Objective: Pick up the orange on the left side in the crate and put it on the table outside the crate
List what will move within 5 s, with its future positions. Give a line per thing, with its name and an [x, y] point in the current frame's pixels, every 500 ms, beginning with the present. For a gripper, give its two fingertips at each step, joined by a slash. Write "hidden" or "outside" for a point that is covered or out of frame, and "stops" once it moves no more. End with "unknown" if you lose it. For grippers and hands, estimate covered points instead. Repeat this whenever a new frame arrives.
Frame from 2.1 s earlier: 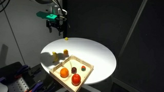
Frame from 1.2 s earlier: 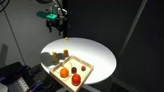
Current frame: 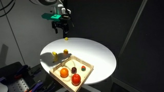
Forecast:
gripper: [65, 36]/[57, 34] [69, 37]/[62, 35] [72, 41]/[66, 38] [74, 45]/[68, 42] [75, 49]/[70, 46] [75, 52]/[70, 48] [75, 53]/[70, 49] [75, 53]/[70, 49] [74, 55]/[69, 51] [73, 59]/[67, 54] [72, 63]/[66, 58]

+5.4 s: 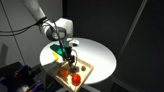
gripper: [70, 66]/[64, 61] [68, 69]/[62, 63] [68, 70]/[62, 64] [68, 70]/[62, 64] [67, 71]/[62, 65] [68, 72]/[62, 66] [68, 73]/[62, 68] [68, 74]/[62, 69] [67, 74]/[63, 70] [67, 74]/[62, 69] [67, 71]/[62, 67]

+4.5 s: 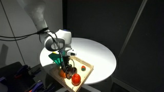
orange: [64, 73] [63, 70] [64, 66] [61, 62] [58, 59] [56, 59] [56, 58] [58, 55] [59, 55] stops
gripper: [67, 74]/[63, 70] [67, 72]/[62, 67] [67, 67]/[62, 63] [64, 62]/[59, 59] [61, 59]/[56, 57] [59, 58]/[53, 56] [60, 58]/[54, 56] [61, 55]/[56, 53] [63, 54]/[57, 52] stops

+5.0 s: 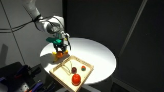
orange: [60, 54] [60, 53] [60, 51] [58, 51] [59, 52] [60, 52] [61, 53] [61, 53] [61, 55] [61, 57] [61, 59]
gripper: [63, 54]/[57, 52] [63, 53]/[58, 51] [62, 50]/[57, 49] [60, 51]/[55, 50] [62, 52]/[57, 50] [63, 52]/[58, 50] [64, 52]/[59, 51] [64, 53]/[59, 51] [65, 53]/[59, 51] [65, 53]/[58, 51] [65, 51]/[59, 49]

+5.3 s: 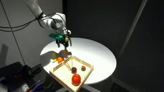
orange: [61, 60] [61, 60] [61, 60] [62, 59] [63, 58] [61, 59] stops
gripper: [65, 50]/[59, 47] [64, 48]/[58, 45] [61, 48]/[55, 45] [58, 47]/[52, 44] [58, 46]/[51, 43] [57, 46]/[51, 43] [57, 46]/[51, 43] [57, 46]/[51, 43] [57, 43]/[51, 40] [53, 41]/[47, 38] [50, 39]/[44, 36]

